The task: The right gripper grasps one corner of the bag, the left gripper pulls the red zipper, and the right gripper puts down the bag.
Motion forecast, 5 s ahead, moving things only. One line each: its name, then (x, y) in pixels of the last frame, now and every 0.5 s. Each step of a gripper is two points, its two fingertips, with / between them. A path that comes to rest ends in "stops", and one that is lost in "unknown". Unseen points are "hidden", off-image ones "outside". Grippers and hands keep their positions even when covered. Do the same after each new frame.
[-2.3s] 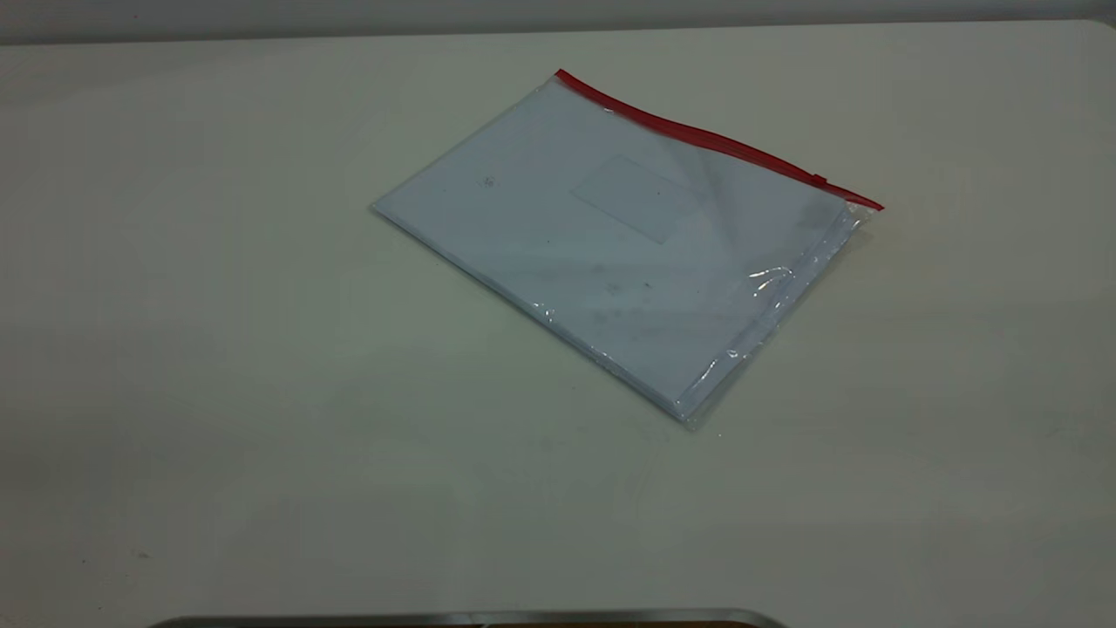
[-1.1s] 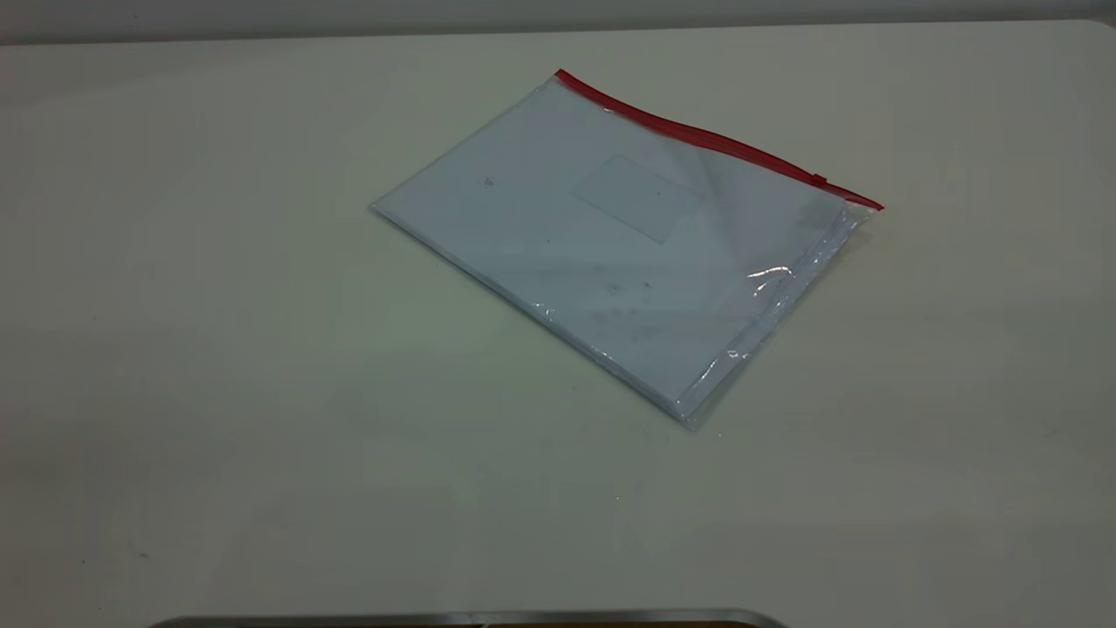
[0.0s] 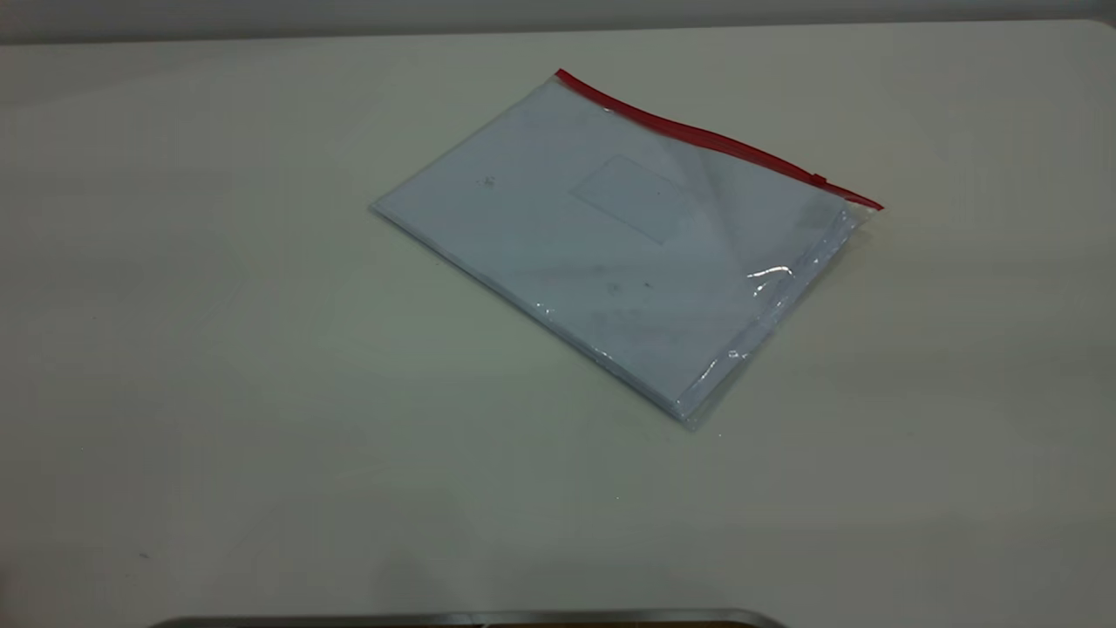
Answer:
clear plastic bag with red zipper: (628, 237) (628, 237) (628, 237) (628, 237) (628, 237) (628, 237) (628, 237) (625, 236) (616, 230) (562, 277) (472, 360)
robot's left gripper: outside outside outside outside outside outside outside outside outside (304, 42)/(335, 59) (436, 55)/(454, 86)
robot's right gripper: outside outside (998, 99)/(1076, 122) (828, 150)/(882, 176) (815, 191)/(862, 215) (841, 226)/(883, 251) (831, 220)/(871, 242) (786, 217)/(821, 238) (778, 176)/(780, 178) (721, 199)/(721, 199) (593, 205)/(594, 204)

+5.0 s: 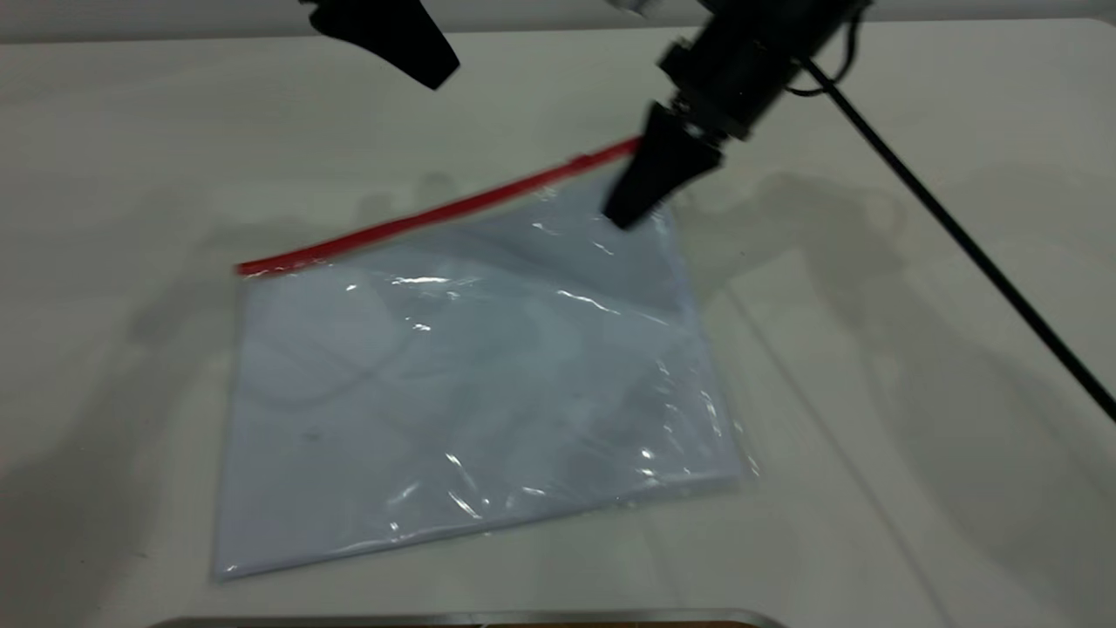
clear plastic bag with red zipper: (476, 366) (421, 289) (406, 290) (392, 293) (389, 293) (391, 291) (458, 256) (577, 209) (642, 195) (671, 203) (693, 235)
robot's left gripper: (432, 53)/(451, 82) (457, 93)/(468, 131) (493, 62)/(501, 105) (503, 76)/(514, 117) (515, 86)/(523, 112) (522, 101)/(523, 104) (523, 84)/(524, 87) (495, 72)/(497, 75) (451, 81)/(453, 83) (438, 95)/(442, 101) (413, 58)/(446, 76)
robot's right gripper: (608, 214)/(608, 213) (547, 155)/(548, 153) (543, 165)/(543, 163) (529, 157)/(529, 156) (529, 157)/(529, 156) (529, 157)/(529, 155) (609, 106)/(609, 105) (740, 61)/(740, 61) (805, 64)/(806, 64) (814, 78)/(817, 77) (848, 87)/(879, 78)

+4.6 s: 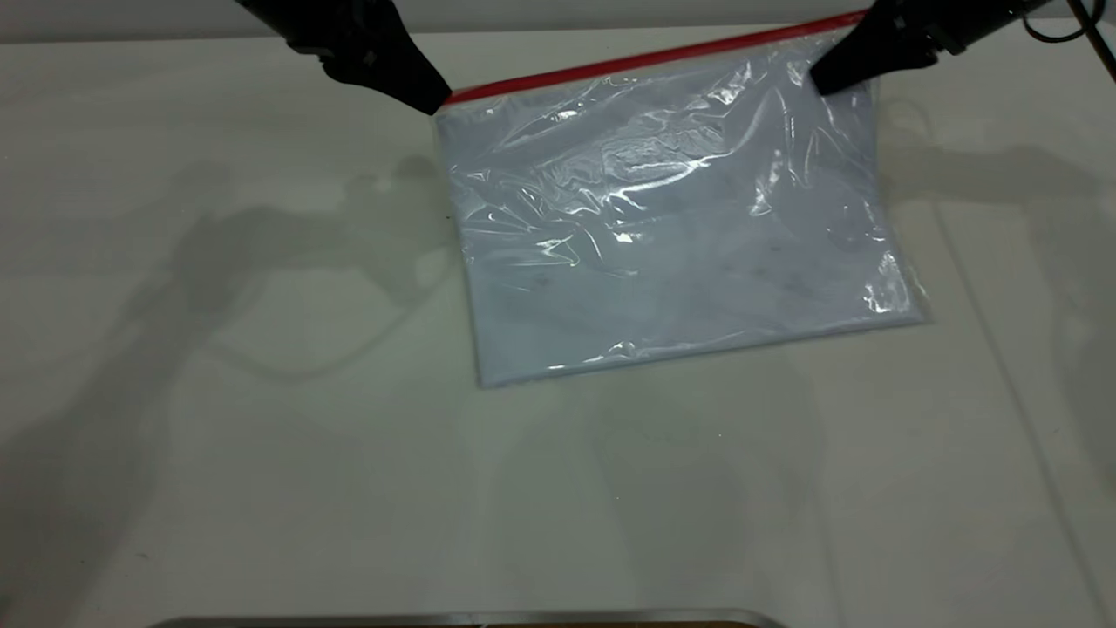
clear plastic bag with red zipper: (675, 204) (695, 239) stops
robot's left gripper: (434, 95)/(441, 103) (409, 35)/(443, 53) outside outside outside outside outside outside outside outside outside
robot's right gripper: (819, 83)/(824, 81) (860, 69)/(893, 59) outside outside outside outside outside outside outside outside outside

